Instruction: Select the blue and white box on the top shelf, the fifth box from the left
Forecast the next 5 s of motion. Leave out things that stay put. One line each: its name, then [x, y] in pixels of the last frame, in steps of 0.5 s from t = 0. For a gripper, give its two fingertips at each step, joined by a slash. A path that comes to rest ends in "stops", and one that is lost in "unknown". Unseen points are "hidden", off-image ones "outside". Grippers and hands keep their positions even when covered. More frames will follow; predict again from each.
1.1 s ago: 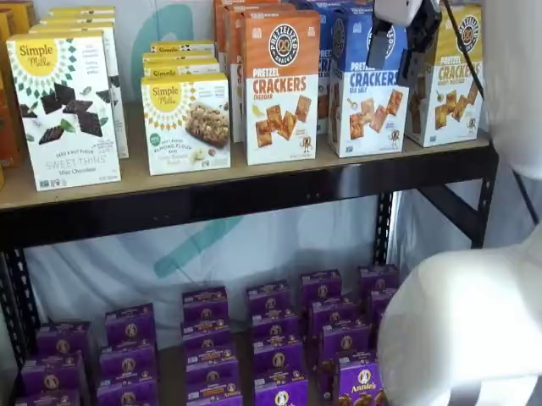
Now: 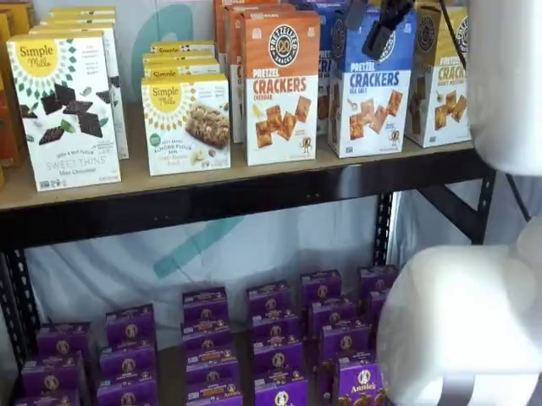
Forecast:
blue and white pretzel crackers box: [370, 82] [370, 82] [370, 82] [370, 82] [370, 82] [371, 83] [371, 83] [371, 84] [372, 84] [376, 86] [383, 89]
robot gripper: [352, 27]/[372, 57] [349, 5]/[363, 36] [352, 0]/[362, 22] [357, 0]/[367, 25] [359, 9]/[371, 36] [363, 24]/[377, 48] [364, 36]/[378, 57] [365, 42]/[377, 59] [366, 46]/[375, 59] [370, 48]/[379, 59] [377, 48]/[386, 60]

